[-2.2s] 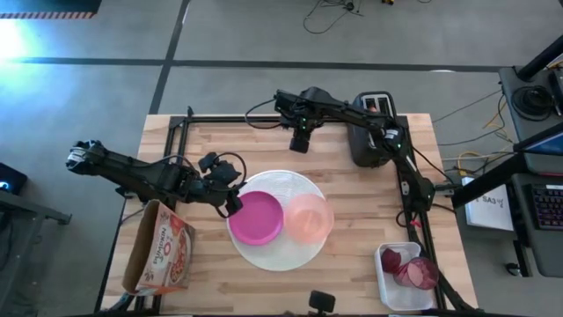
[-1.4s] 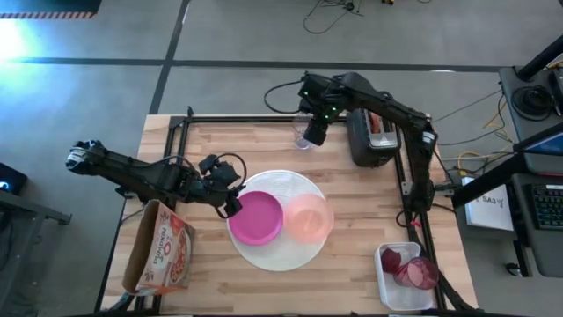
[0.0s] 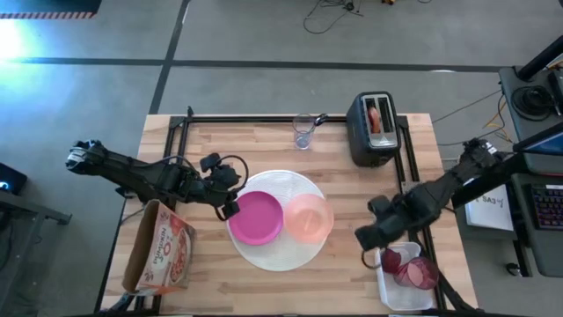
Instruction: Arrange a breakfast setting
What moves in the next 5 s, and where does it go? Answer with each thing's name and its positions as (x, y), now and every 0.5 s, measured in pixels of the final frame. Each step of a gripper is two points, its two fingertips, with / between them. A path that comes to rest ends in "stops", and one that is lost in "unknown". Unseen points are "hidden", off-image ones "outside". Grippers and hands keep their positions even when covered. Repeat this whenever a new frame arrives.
translucent pink cup: (417, 274) (417, 274) hidden hidden hidden hidden hidden (381, 241) (350, 201) hidden hidden
robot's right gripper: (376, 241)/(381, 239) (395, 271)/(402, 269) (405, 276)/(414, 274) (405, 272)/(414, 270) (404, 271)/(411, 268) (408, 273)/(409, 273) (412, 273)/(413, 273) (390, 249)/(391, 249) (354, 205)/(354, 205) (335, 171)/(335, 171) (311, 167)/(311, 167)

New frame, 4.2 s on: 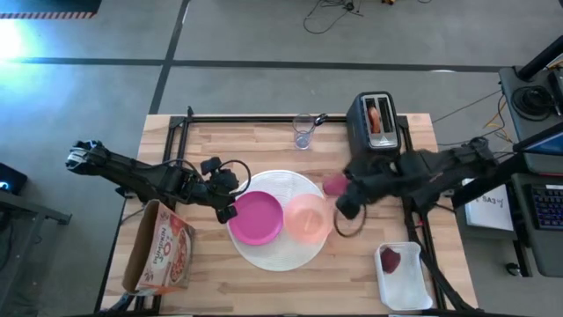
translucent pink cup: (339, 184) hidden hidden hidden (298, 170) stops
robot's right gripper: (345, 188)/(345, 188) (326, 168)/(326, 168) (307, 166)/(307, 166) (303, 174)/(303, 174) (302, 178)/(302, 177) (299, 178)/(299, 178) (299, 178)/(299, 178) (300, 175)/(300, 174) (300, 178)/(300, 178) stops

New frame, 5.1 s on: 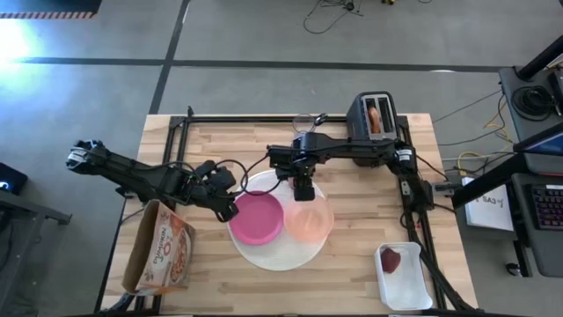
robot's left gripper: (235, 184)/(239, 191) (235, 184)/(239, 191) (235, 184)/(239, 191) (235, 184)/(239, 191) (235, 184)/(239, 191) (236, 189)/(239, 197) (229, 202)/(231, 210) (203, 202)/(207, 209) (199, 202)/(203, 208) (207, 201)/(204, 211) (210, 200)/(205, 209)
robot's right gripper: (301, 182)/(301, 174) (309, 174)/(309, 166) (323, 180)/(325, 173) (328, 195)/(328, 189) (333, 208)/(332, 201) stops

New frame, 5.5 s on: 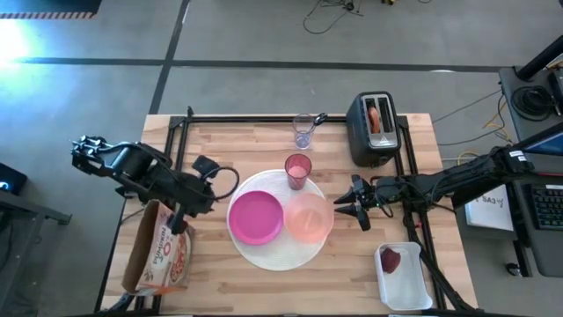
pumpkin cereal box: (161, 249) (161, 249) (161, 249) (161, 249) (159, 251) (159, 250) (164, 240) (173, 217) (192, 178) (207, 154) (216, 150)
robot's left gripper: (217, 201)/(214, 207) (204, 200)/(205, 206) (184, 230)/(187, 234) (161, 246)/(167, 247) (144, 258)/(151, 259) (159, 248)/(161, 249) (171, 238)/(171, 238) (186, 209)/(186, 209) (202, 176)/(202, 176) (217, 150)/(217, 150) (225, 144)/(225, 144)

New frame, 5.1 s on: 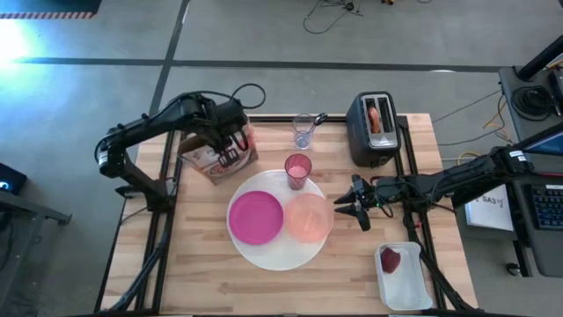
robot's left gripper: (225, 144)/(225, 144) (228, 142)/(229, 145) (227, 139)/(230, 145) (202, 156)/(206, 161) (193, 176)/(198, 180) (184, 175)/(193, 181) (185, 160)/(198, 168) (190, 154)/(204, 161) (204, 159)/(218, 166) (190, 156)/(203, 163) (193, 150)/(207, 159)

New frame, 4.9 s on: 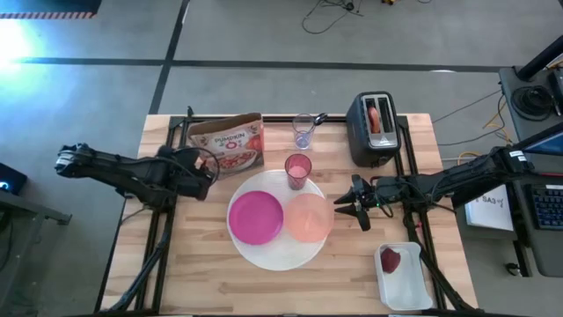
pumpkin cereal box: (227, 145) (232, 144) (232, 143) (232, 143) (232, 143) (236, 143) (246, 144) stops
robot's left gripper: (191, 152)/(205, 160) (203, 149)/(216, 157) (205, 155)/(218, 163) (199, 156)/(213, 163) (197, 150)/(215, 159) (205, 147)/(222, 157) (221, 156)/(235, 168) (225, 159)/(238, 172) (231, 155)/(244, 169) (235, 159)/(243, 166) (238, 163)/(239, 163)

